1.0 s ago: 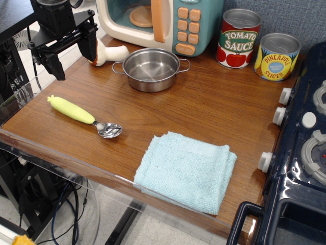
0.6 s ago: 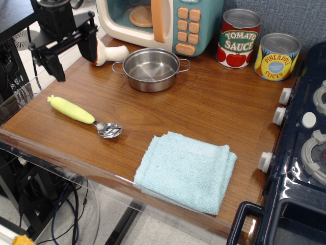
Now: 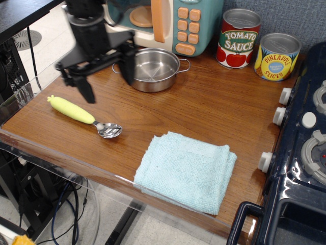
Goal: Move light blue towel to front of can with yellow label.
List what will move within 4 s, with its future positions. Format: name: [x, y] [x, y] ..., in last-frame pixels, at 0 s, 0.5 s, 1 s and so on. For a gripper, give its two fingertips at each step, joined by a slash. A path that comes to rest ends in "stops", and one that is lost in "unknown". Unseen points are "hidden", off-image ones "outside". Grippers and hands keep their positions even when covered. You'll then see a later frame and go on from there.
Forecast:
light blue towel: [186, 171] [186, 171] [186, 171] [190, 166] [200, 153] [218, 124] [232, 101] [236, 96] [236, 96]
black robot gripper: [92, 103]/[129, 84] [125, 141]/[170, 133] [150, 167]/[195, 174] [159, 165]/[201, 172] [172, 153]/[212, 160] [192, 125]/[229, 129] [209, 102]/[243, 105] [213, 95]/[247, 98] [211, 83]/[250, 85]

